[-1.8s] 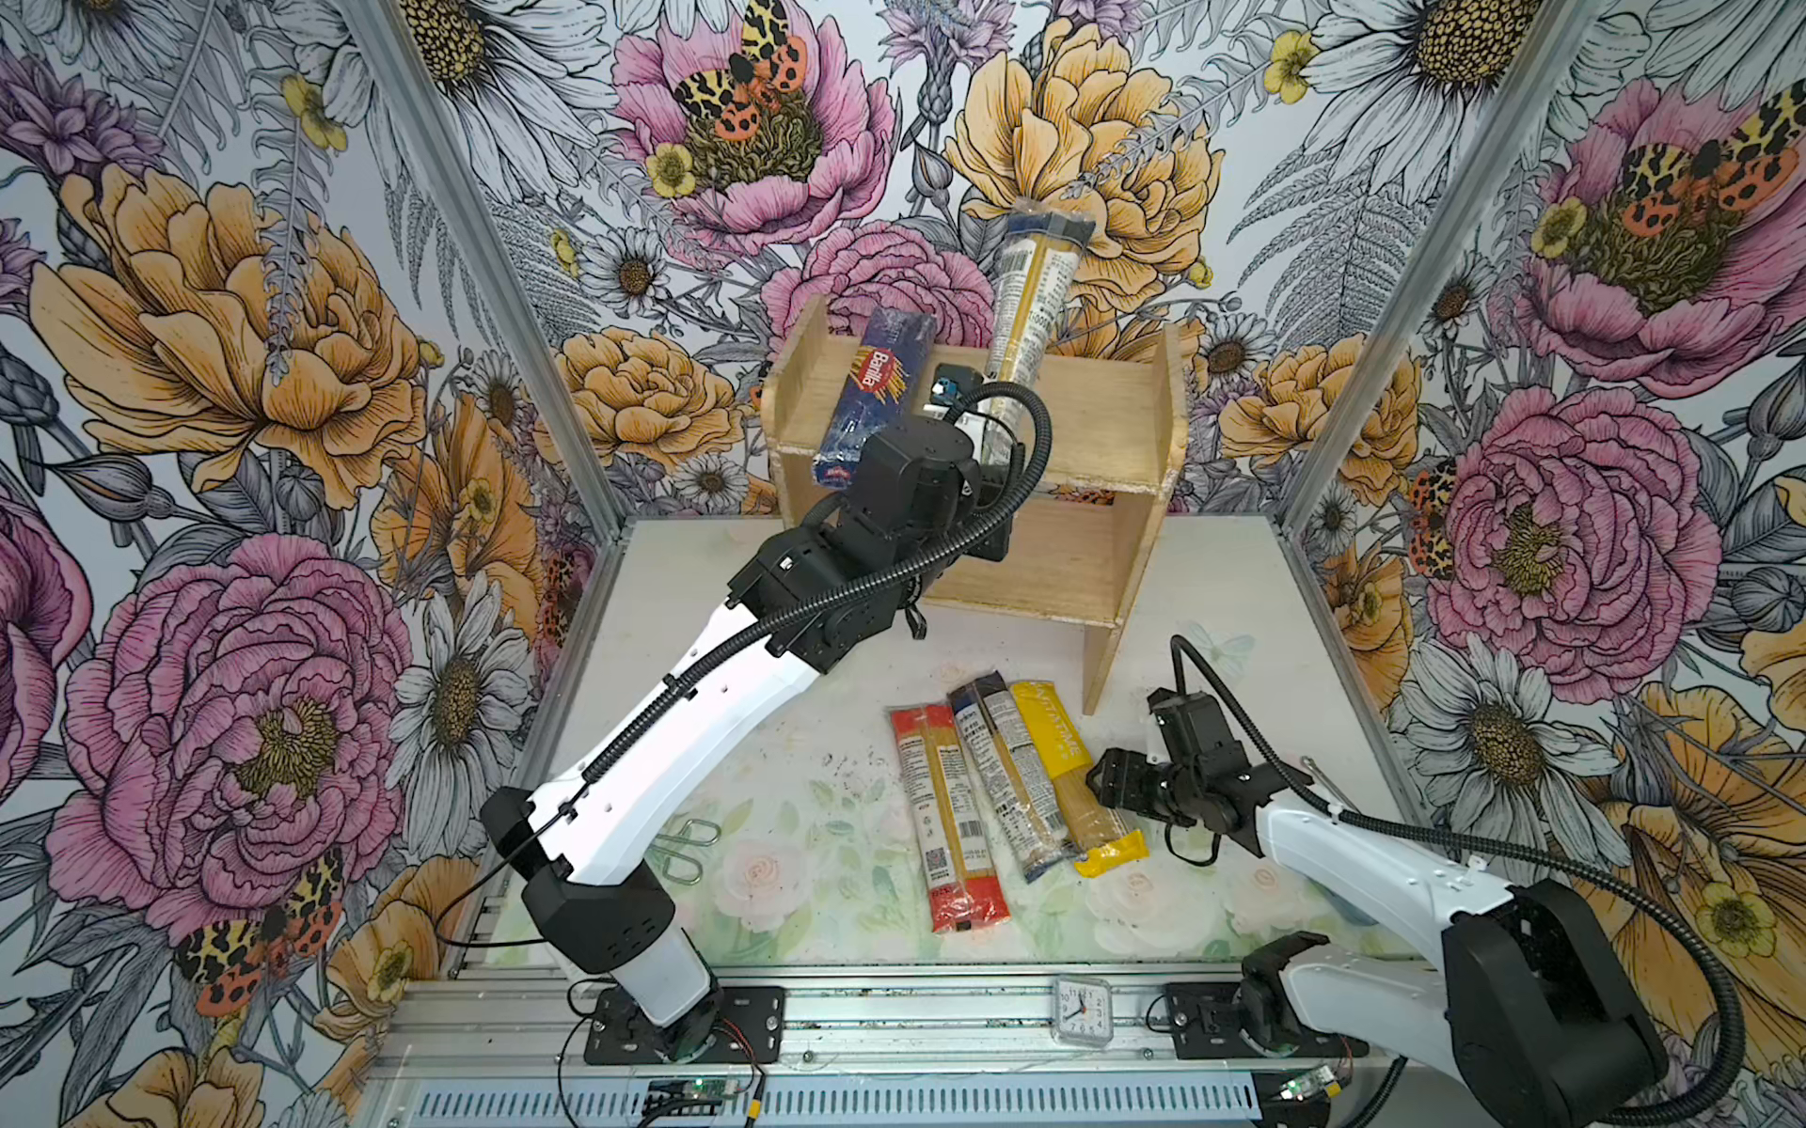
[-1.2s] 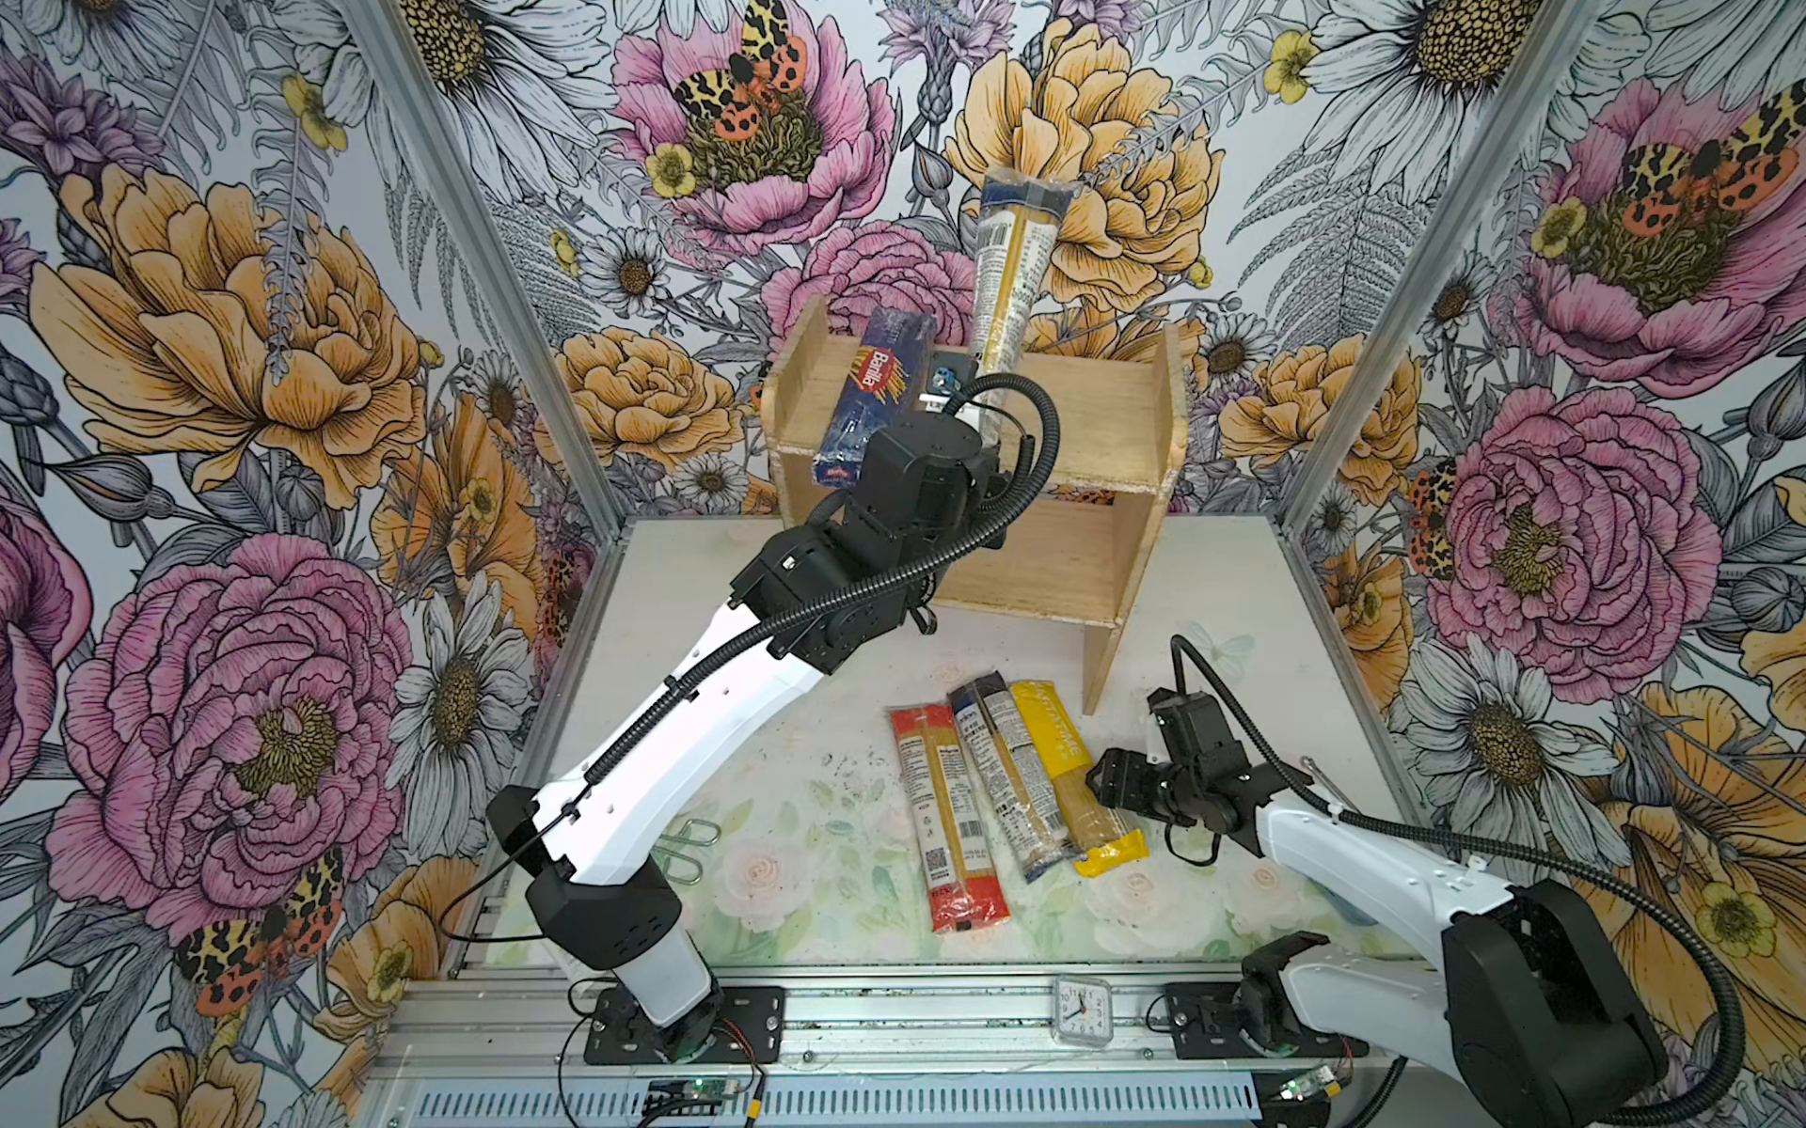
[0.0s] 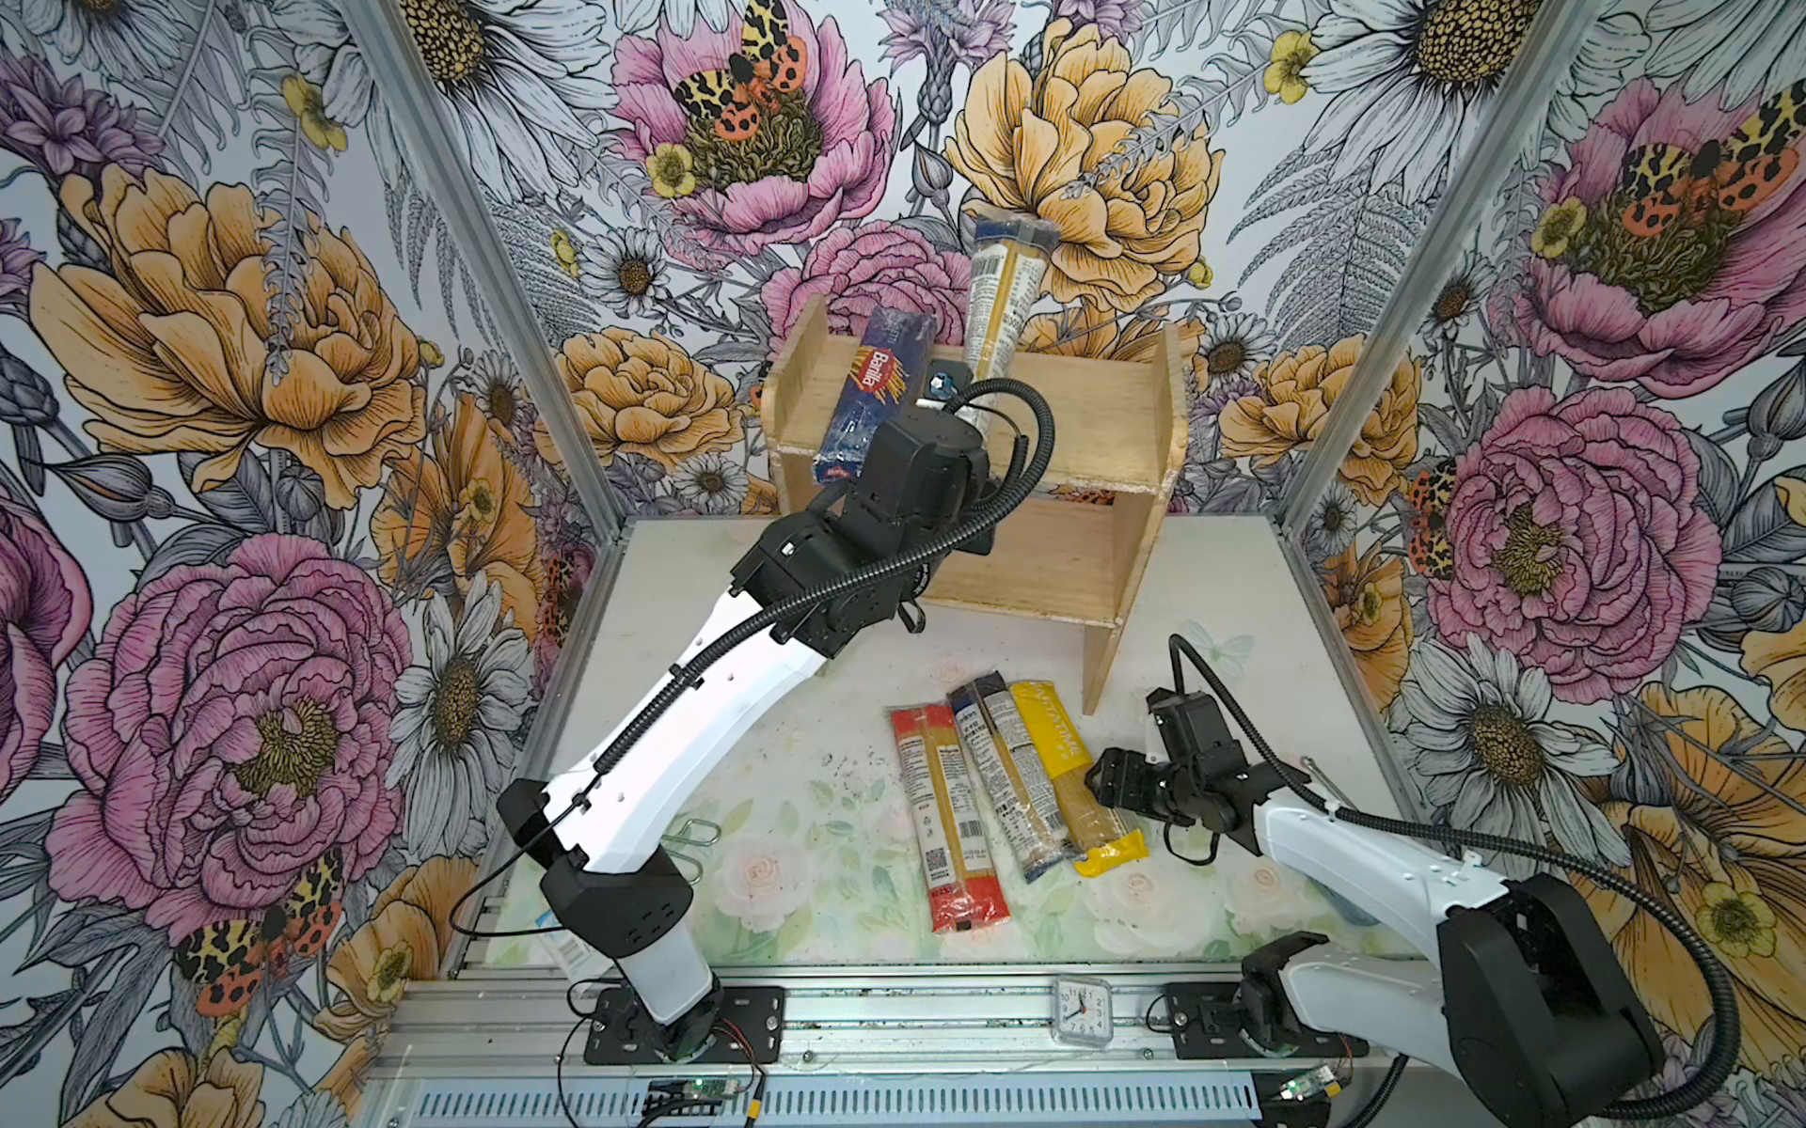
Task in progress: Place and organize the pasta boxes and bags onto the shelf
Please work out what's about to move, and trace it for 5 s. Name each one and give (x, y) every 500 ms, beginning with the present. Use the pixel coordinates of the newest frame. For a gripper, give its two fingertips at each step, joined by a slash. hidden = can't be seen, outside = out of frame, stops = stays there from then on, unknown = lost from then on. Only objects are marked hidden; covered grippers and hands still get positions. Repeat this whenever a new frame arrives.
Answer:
clear spaghetti bag with blue ends: (990, 341) (985, 346) (987, 357) (988, 358) (986, 396) (983, 419) stops
robot's left gripper: (949, 464)/(978, 469) (945, 469)/(974, 474) (950, 476)/(977, 481) (950, 477)/(978, 481) (949, 447)/(988, 452) (938, 440)/(1000, 445) (896, 426)/(997, 431) (856, 465)/(955, 476) (811, 538)/(904, 560) (831, 628)/(913, 658) (837, 675)/(914, 702)
robot's right gripper: (1087, 780)/(1135, 793) (1086, 779)/(1135, 792) (1087, 779)/(1135, 792) (1086, 778)/(1135, 791) (1086, 777)/(1135, 790) (1085, 777)/(1135, 791) (1084, 776)/(1133, 788) (1080, 766)/(1128, 778) (1071, 745)/(1116, 751) (1055, 759)/(1101, 760) (1023, 803)/(1072, 791)

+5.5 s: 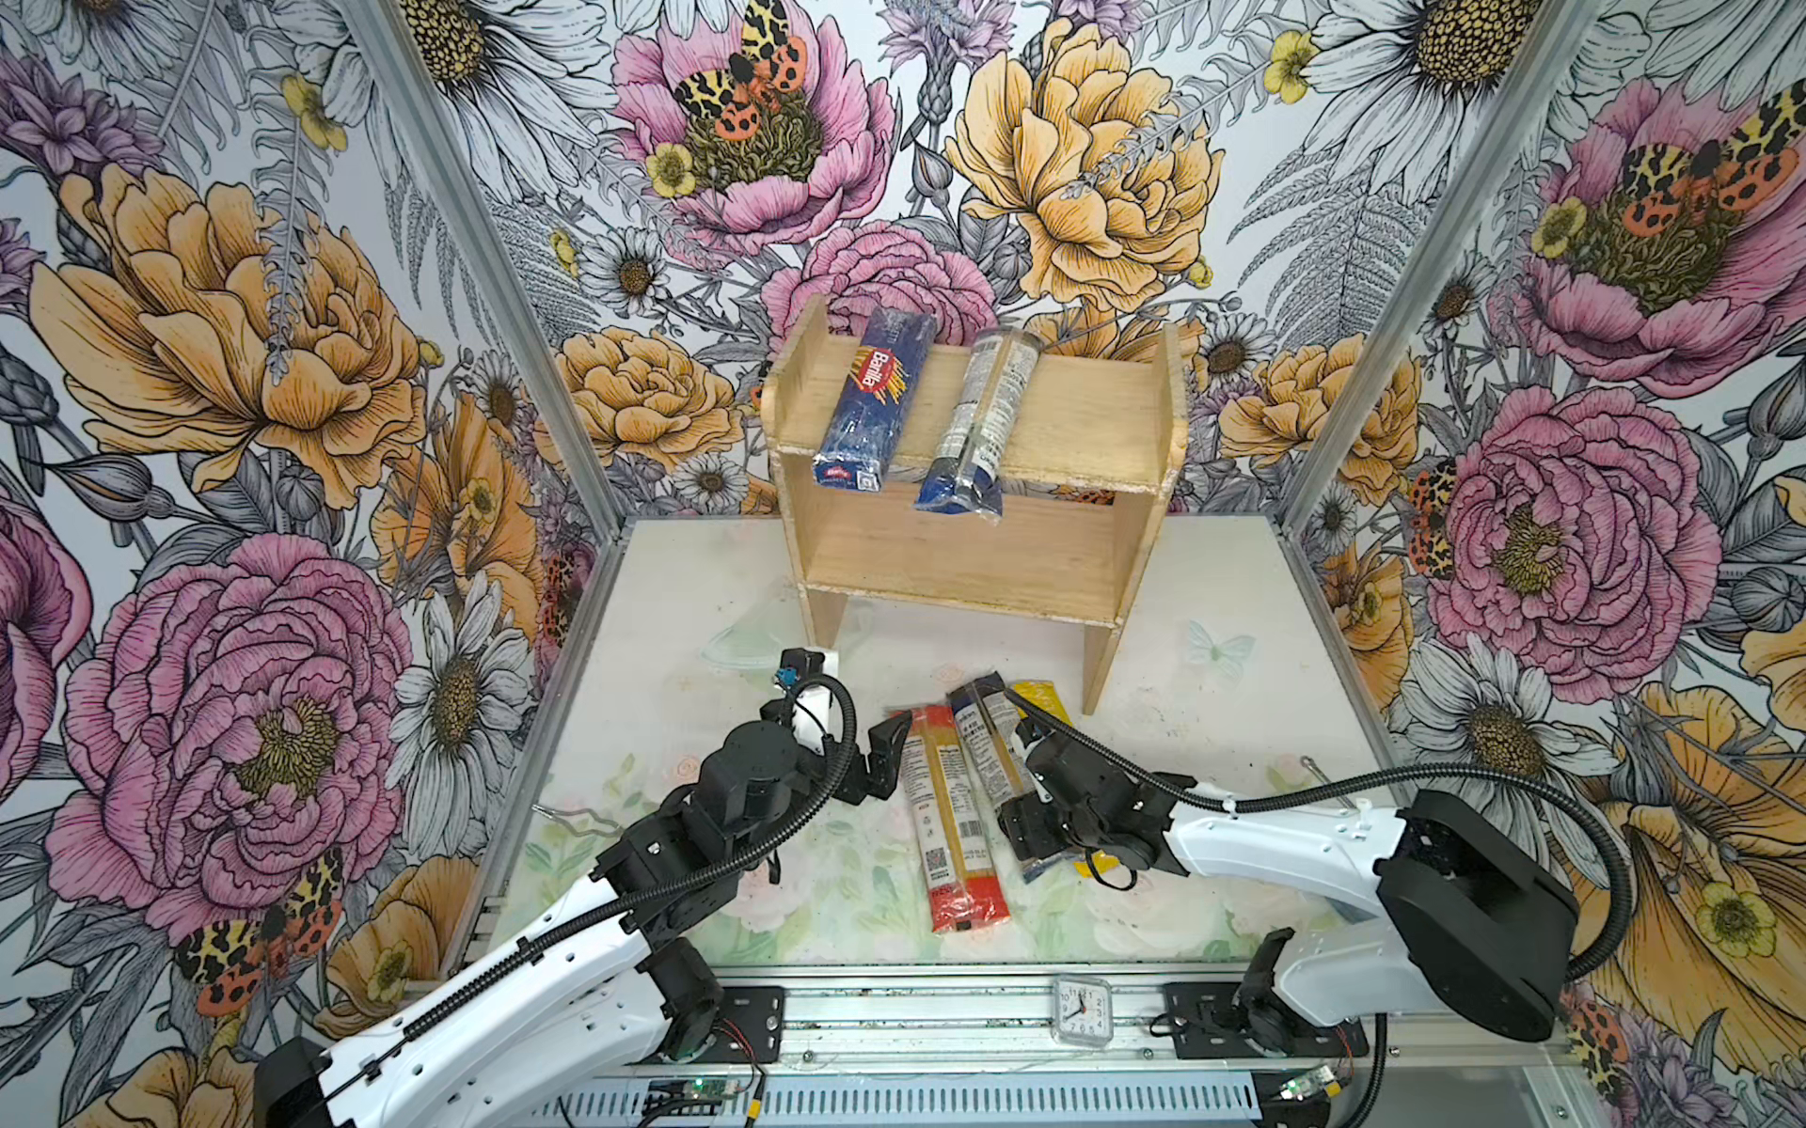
clear spaghetti bag with blue ends: (1010, 775) (1006, 775) (1005, 777) (1006, 783) (1009, 792) (1023, 794) (1031, 761) (1052, 697) (1114, 654) (1145, 598) (1130, 522)
robot's right gripper: (1001, 823)/(1050, 803) (998, 852)/(1050, 825) (995, 855)/(1049, 829) (1005, 850)/(1040, 834) (998, 851)/(1029, 837) (1035, 861)/(1063, 850) (1045, 824)/(1071, 813) (1072, 761)/(1099, 749) (1152, 716)/(1179, 706) (1191, 688)/(1220, 680) (1173, 613)/(1206, 608)

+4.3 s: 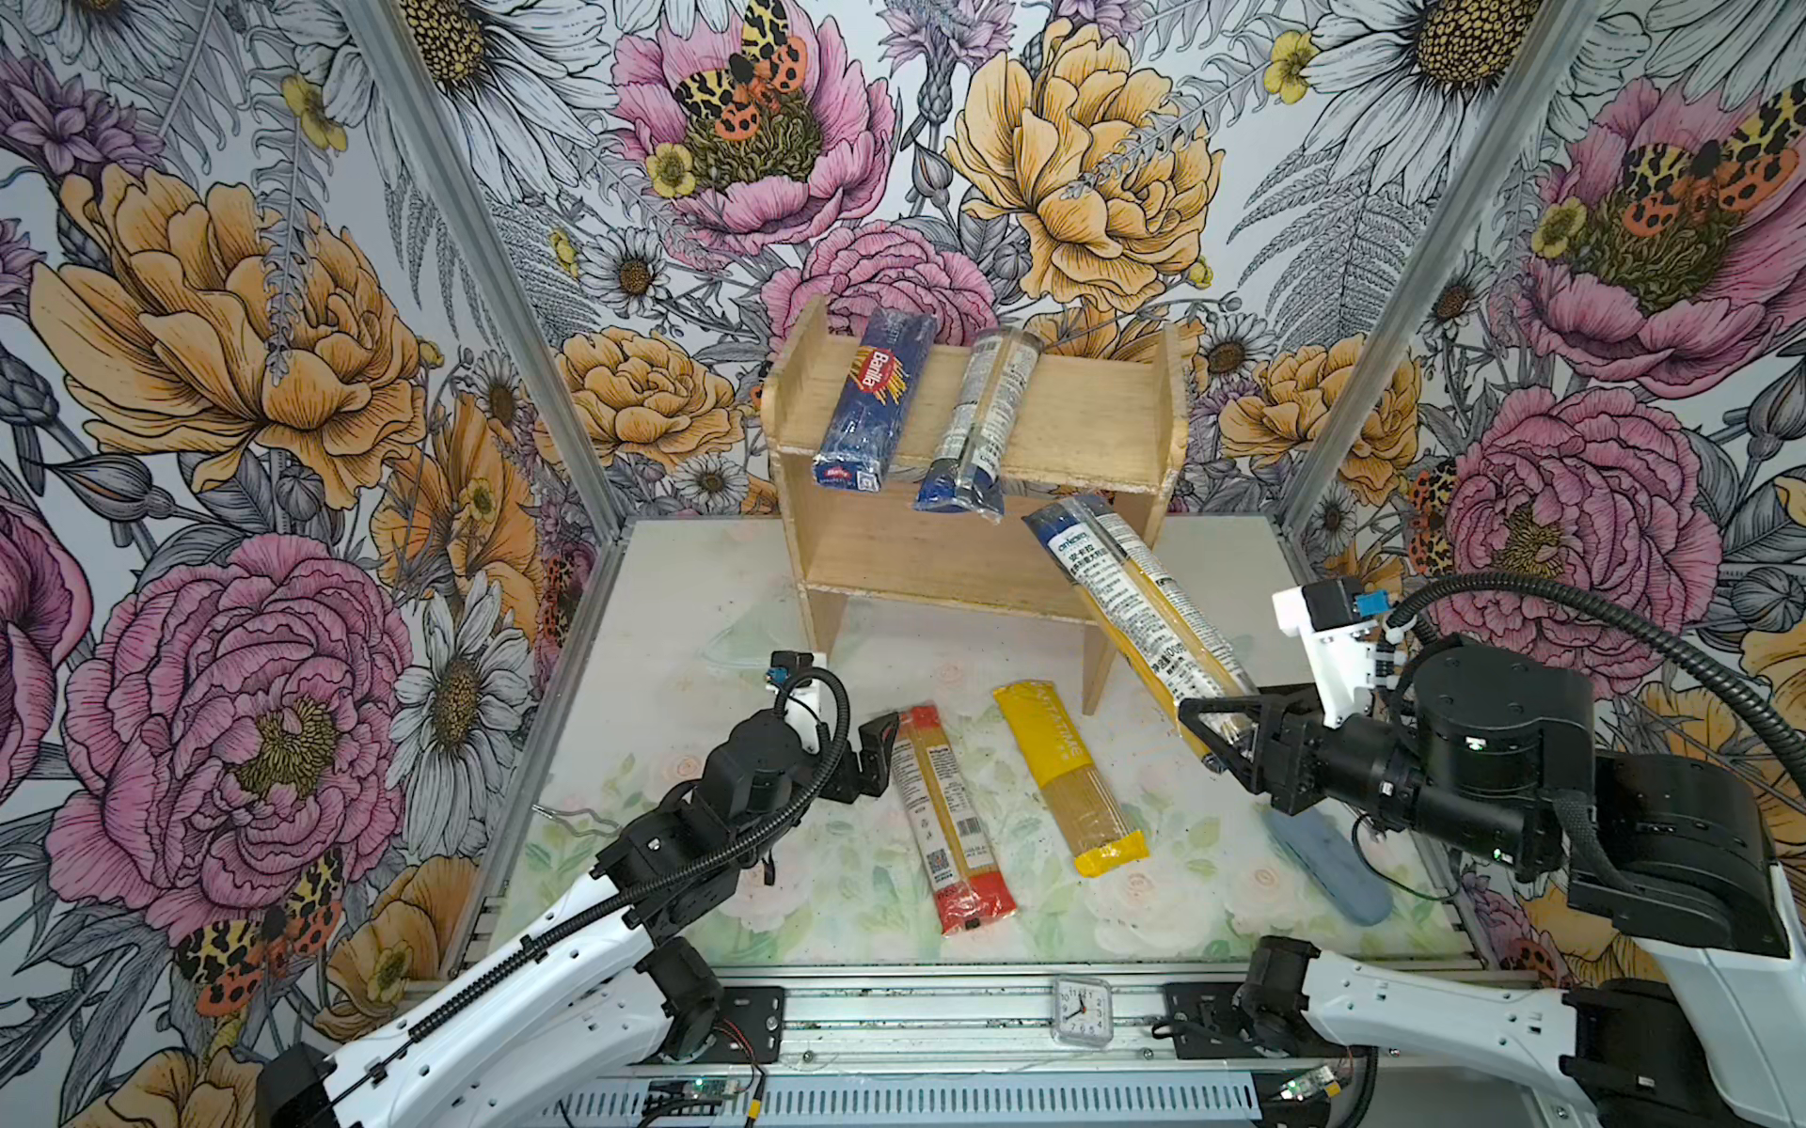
clear spaghetti bag with blue ends: (1151, 629) (1136, 553) (1129, 475) (1139, 409) (1133, 395) (1136, 396) (1124, 409) (1112, 412) stops
robot's right gripper: (1181, 705)/(1210, 696) (1193, 650)/(1225, 644) (1121, 563)/(1157, 563) (1120, 489)/(1154, 499) (1094, 467)/(1128, 481) (1106, 448)/(1136, 466) (1090, 461)/(1118, 478) (1084, 464)/(1112, 482) (1073, 461)/(1101, 479) stops

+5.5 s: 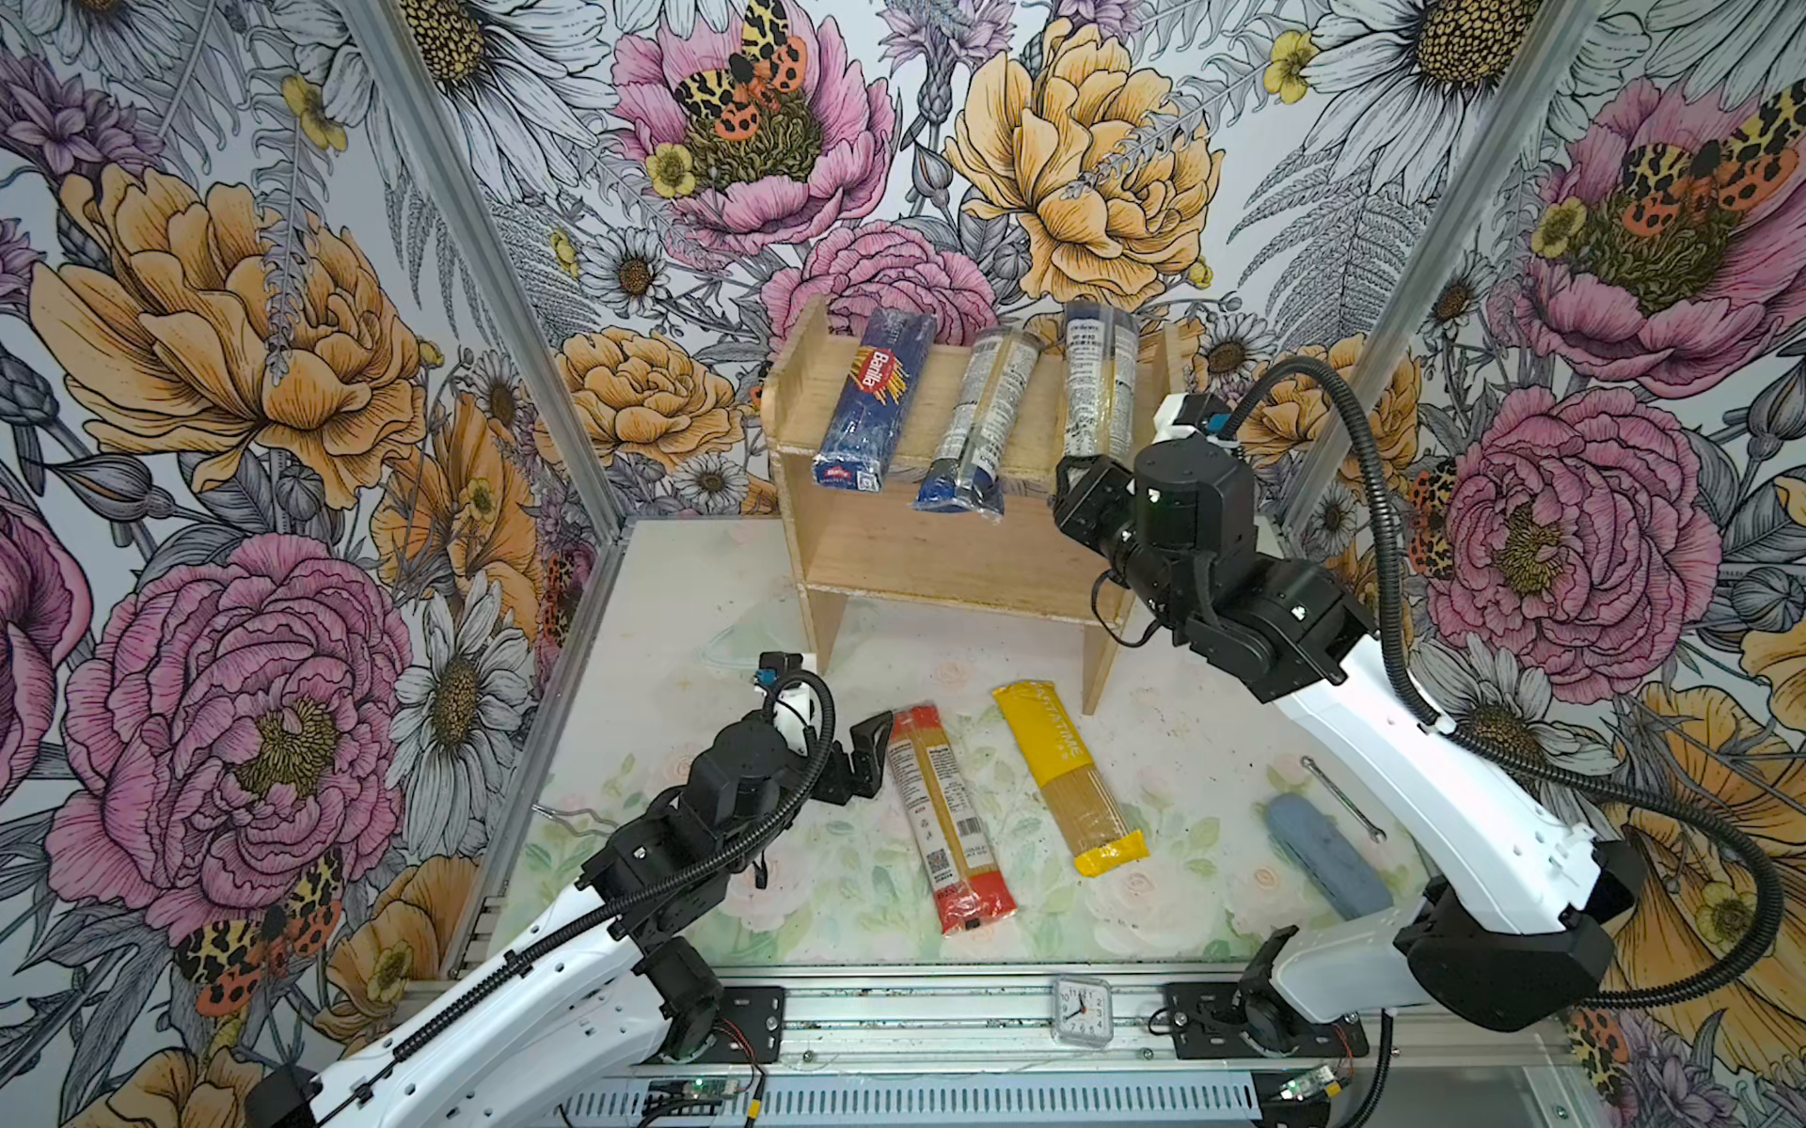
robot's left gripper: (815, 705)/(890, 718) (815, 705)/(890, 718) (815, 705)/(889, 718) (814, 705)/(888, 718) (813, 705)/(887, 718) (813, 705)/(887, 718) (813, 705)/(887, 718) (813, 705)/(887, 718) (817, 708)/(891, 721) (818, 735)/(891, 741) (838, 793)/(908, 798)
robot's right gripper: (1069, 461)/(1096, 478) (1068, 460)/(1099, 480) (1069, 455)/(1102, 477) (1066, 457)/(1098, 478) (1056, 453)/(1098, 479) (1048, 452)/(1097, 480) (1071, 455)/(1120, 483) (1117, 512)/(1167, 533) (1112, 652)/(1170, 658) (1066, 757)/(1123, 752) (1040, 797)/(1093, 787)

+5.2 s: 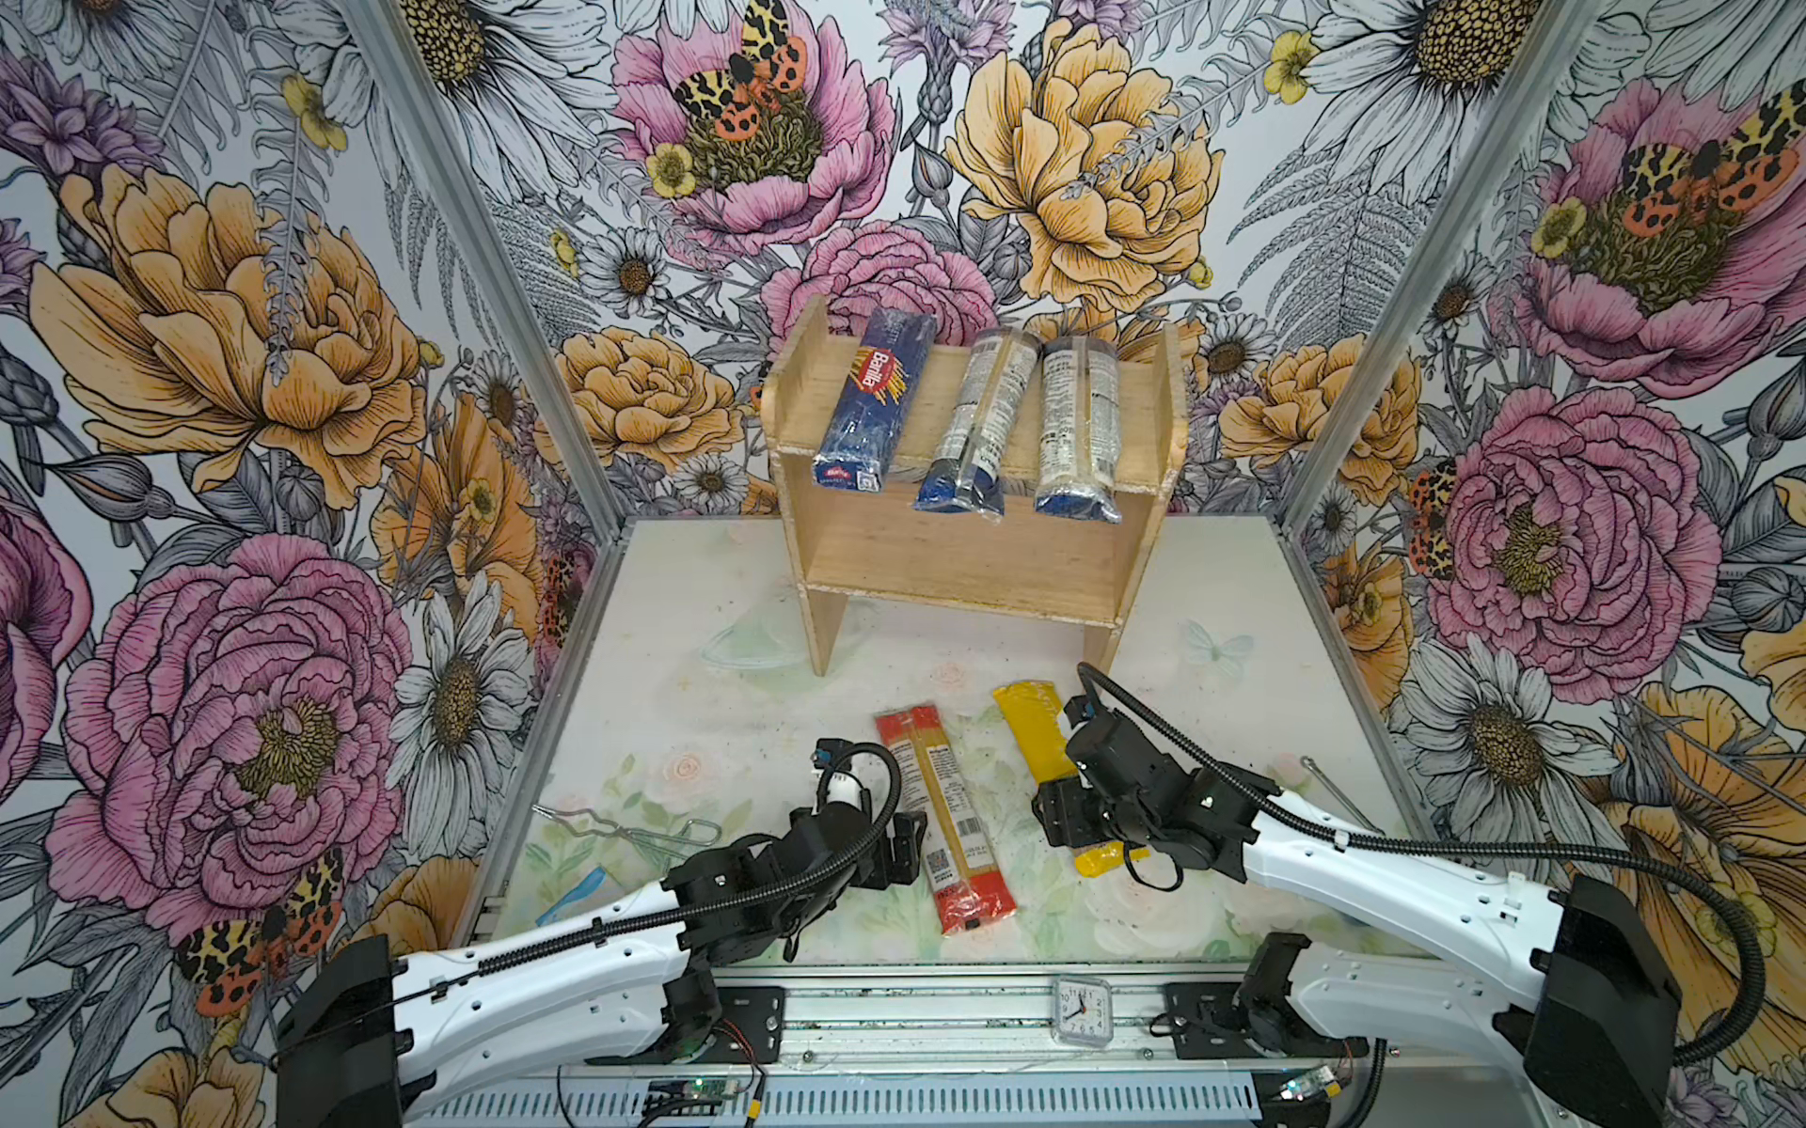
red spaghetti bag: (945, 821) (945, 821) (944, 821) (939, 820) (933, 818) (926, 818) (910, 819) (886, 819) (872, 815) (863, 781) (874, 749)
robot's left gripper: (853, 814)/(924, 820) (889, 848)/(965, 844) (915, 861)/(991, 849) (921, 880)/(998, 870) (897, 891)/(974, 882) (897, 887)/(964, 887) (885, 886)/(926, 888) (859, 884)/(885, 884) (857, 876)/(880, 877) (841, 852)/(863, 853) (835, 821)/(857, 825)
robot's right gripper: (1035, 806)/(1087, 795) (1052, 808)/(1105, 801) (1068, 814)/(1126, 815) (1085, 813)/(1144, 819) (1082, 810)/(1141, 818) (1079, 805)/(1137, 813) (1070, 794)/(1128, 802) stops

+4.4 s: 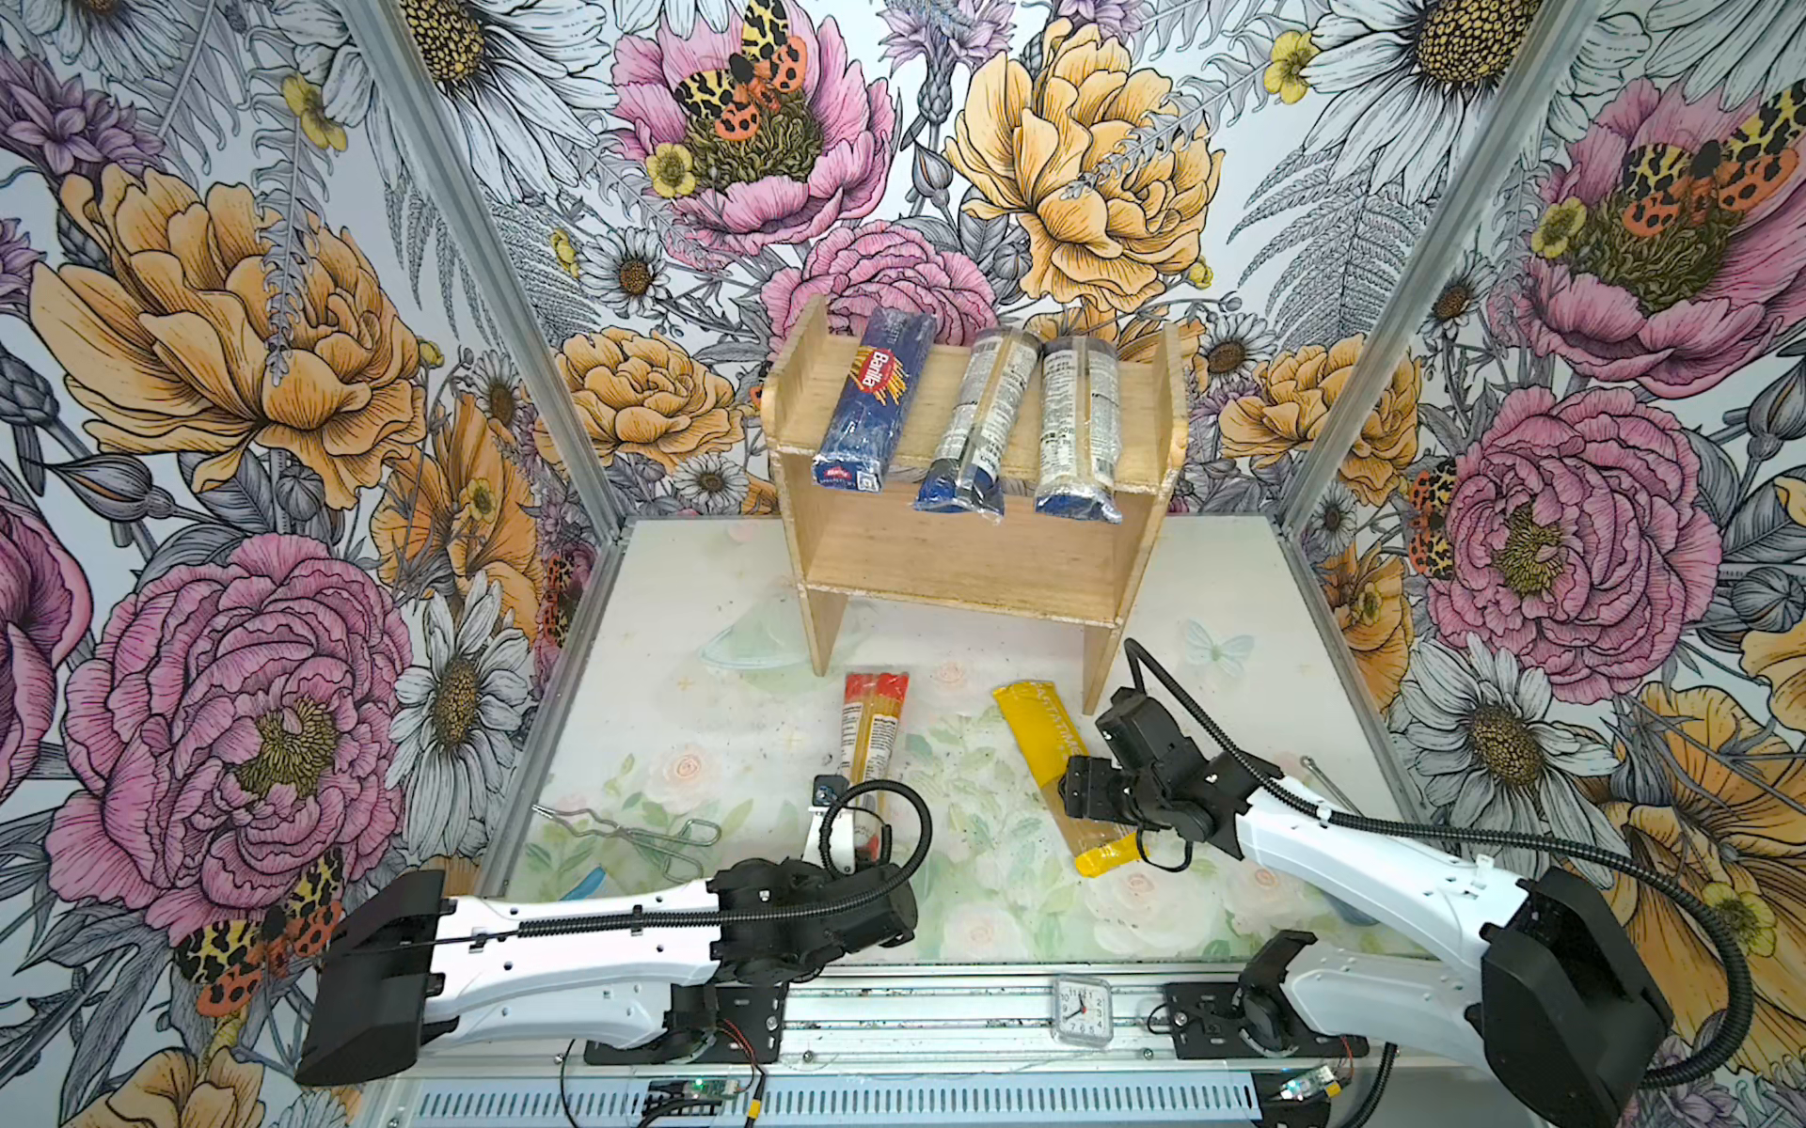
red spaghetti bag: (861, 787) (872, 755) (889, 725) (897, 682) (897, 632) (893, 575) (897, 550) (894, 540) (892, 531) stops
robot's left gripper: (846, 854)/(868, 855) (833, 827)/(854, 830) (855, 804)/(876, 811) (867, 770)/(887, 779) (861, 699)/(882, 706) (859, 659)/(880, 665) (869, 638)/(889, 643) (872, 620)/(892, 625) (869, 615)/(889, 619) stops

